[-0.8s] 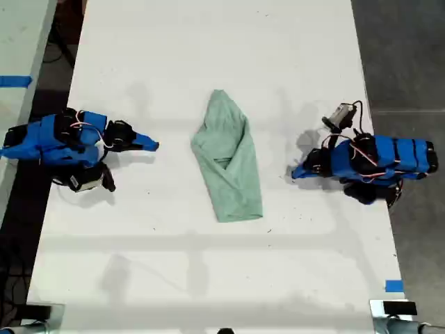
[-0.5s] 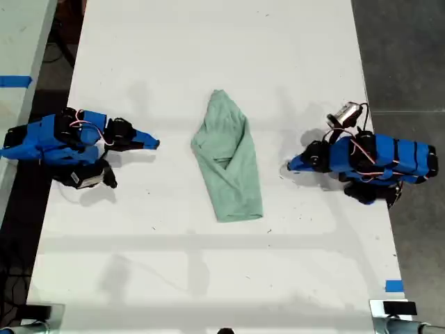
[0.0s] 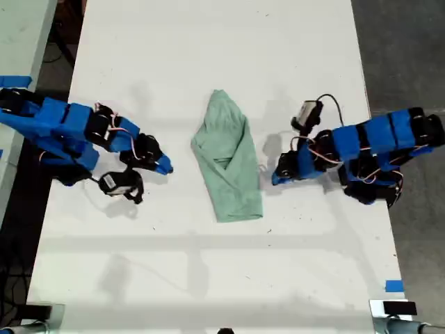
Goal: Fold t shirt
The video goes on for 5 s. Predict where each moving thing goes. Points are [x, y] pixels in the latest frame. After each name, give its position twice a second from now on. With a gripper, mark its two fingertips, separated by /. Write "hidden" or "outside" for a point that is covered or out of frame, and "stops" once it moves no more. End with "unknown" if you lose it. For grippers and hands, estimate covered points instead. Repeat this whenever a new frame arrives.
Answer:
green t-shirt: [229, 159] [229, 159] [229, 159] [225, 166] [222, 168] [224, 150] [224, 147] stops
robot's left gripper: [174, 172]/[174, 172] [211, 206]/[224, 205] [224, 204]/[225, 204] [224, 204]/[224, 204] [208, 204]/[208, 204] [211, 123]/[217, 120] [188, 93]/[189, 92] [156, 161]/[156, 161] [152, 169]/[154, 167] stops
robot's right gripper: [276, 179]/[275, 179] [256, 195]/[246, 193] [259, 199]/[247, 198] [258, 205]/[255, 205] [241, 208]/[238, 208] [244, 119]/[237, 115] [284, 109]/[283, 108] [300, 171]/[300, 171] [301, 180]/[297, 178] stops

